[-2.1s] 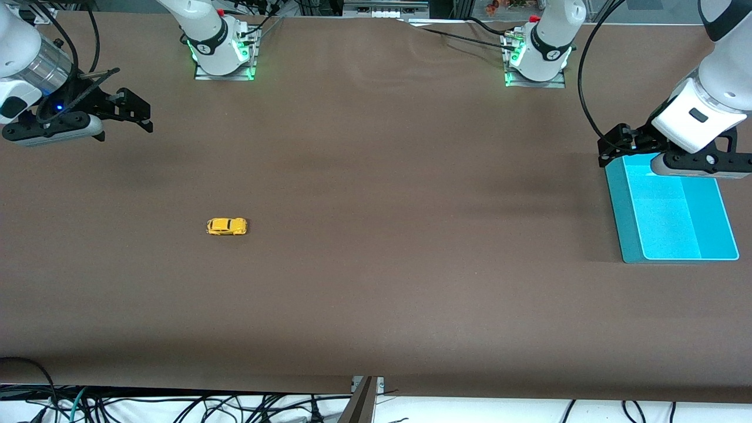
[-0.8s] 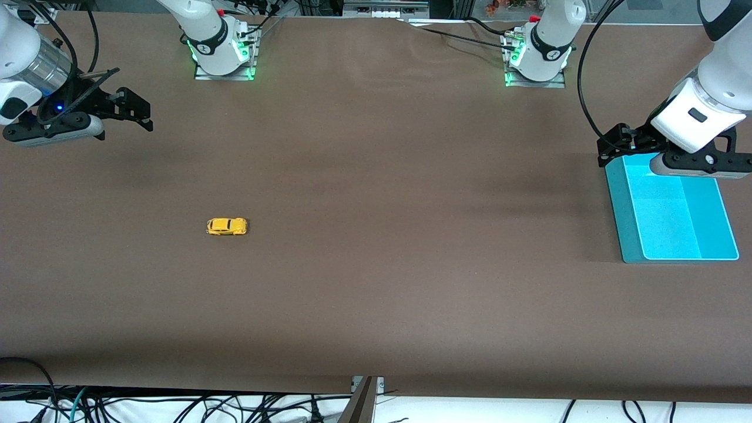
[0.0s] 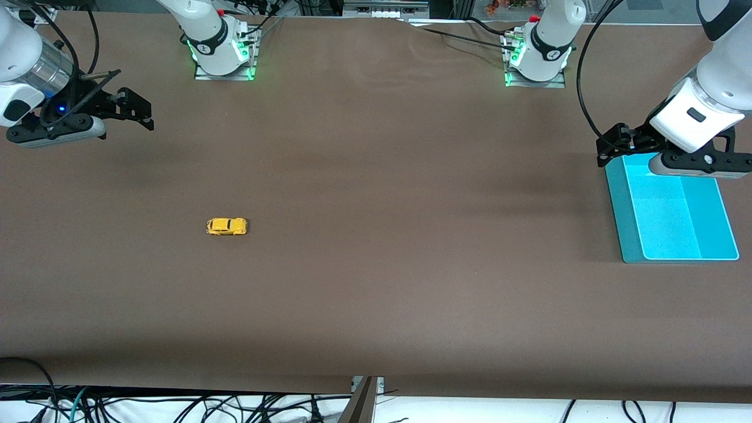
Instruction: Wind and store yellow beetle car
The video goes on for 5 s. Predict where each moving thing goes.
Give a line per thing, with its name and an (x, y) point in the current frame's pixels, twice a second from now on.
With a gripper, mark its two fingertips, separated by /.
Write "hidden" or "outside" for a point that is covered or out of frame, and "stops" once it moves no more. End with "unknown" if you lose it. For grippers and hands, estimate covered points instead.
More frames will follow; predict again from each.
robot's right gripper: (106, 135)/(150, 126) (105, 135)/(149, 126) (105, 135)/(149, 126) (105, 134)/(149, 126) (117, 147)/(158, 132) (155, 213)/(180, 183) (187, 235)/(202, 204) (210, 230)/(222, 201) (212, 237)/(221, 208) (220, 238)/(227, 215) (223, 234)/(227, 221)

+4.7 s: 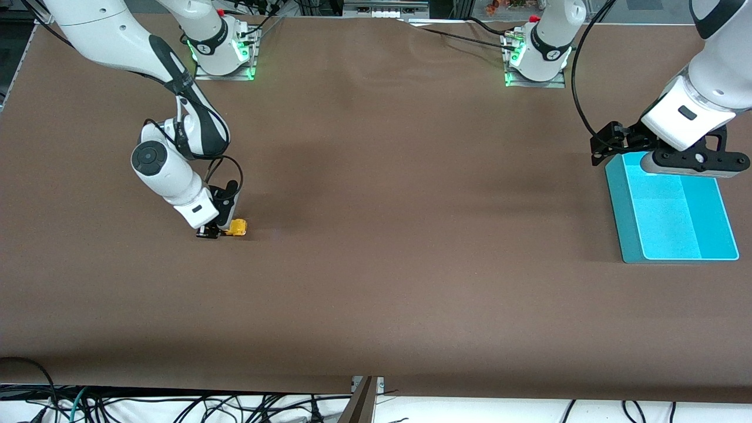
yellow beetle toy car: (227, 226) (227, 226) (224, 227) (209, 229) (187, 229) (165, 229) (160, 230) (204, 225) (339, 215) (474, 205) (584, 196)
robot's right gripper: (222, 235)/(227, 220) (223, 234)/(226, 221) (221, 235)/(223, 222) (206, 236)/(209, 223) (185, 237)/(188, 224) (158, 237)/(161, 224) (152, 238)/(155, 225) (170, 247)/(171, 219) (155, 254)/(156, 221) (106, 222)/(122, 184) (82, 189)/(114, 156)

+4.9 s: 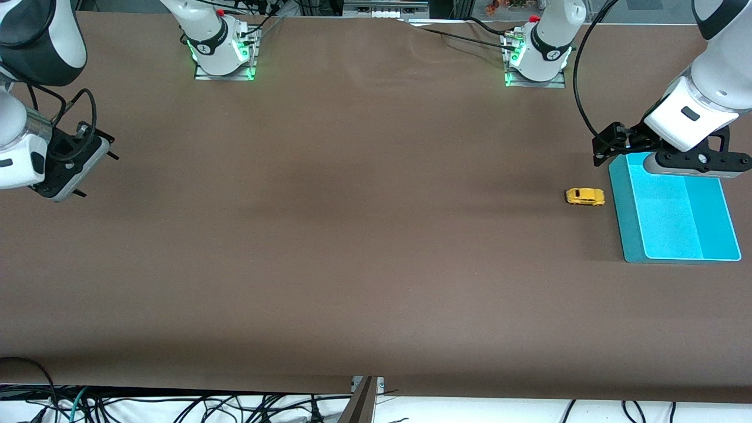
yellow beetle toy car: (584, 196) (584, 196) (584, 196) (584, 196) (584, 196) (584, 196) (584, 196) (583, 195) (591, 188) (632, 189) (662, 194)
robot's left gripper: (597, 161)/(645, 164) (577, 154)/(623, 159) (562, 143)/(602, 157) (565, 148)/(591, 175) (580, 168)/(594, 197) (589, 183)/(597, 212) (577, 182)/(583, 209) (576, 190)/(579, 204) (586, 180)/(589, 197) (655, 170)/(659, 188) (659, 186)/(661, 202)
robot's right gripper: (84, 193)/(113, 159) (85, 165)/(129, 145) (93, 148)/(139, 138) (91, 132)/(137, 128) (91, 129)/(137, 125) (72, 127)/(121, 124) stops

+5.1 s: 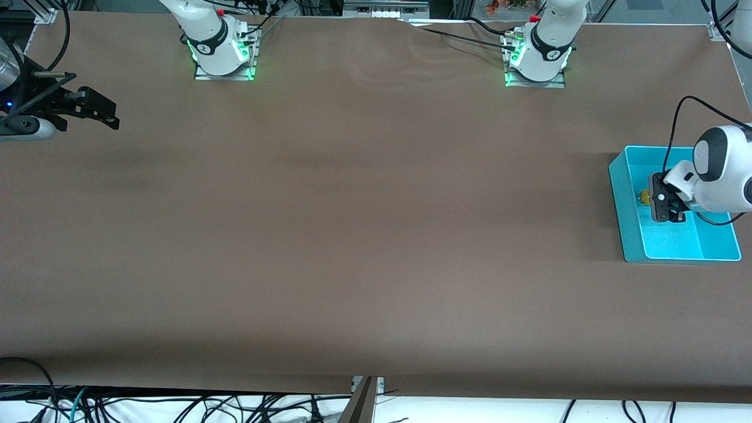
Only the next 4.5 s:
robot's left gripper: (654, 189)/(656, 205) (651, 194)/(654, 217) (680, 180)/(683, 213) (659, 175)/(673, 212) (614, 164)/(643, 197) (611, 164)/(645, 192) (591, 169)/(636, 182) (589, 163)/(633, 168) (607, 168)/(652, 169) (609, 166)/(654, 167)

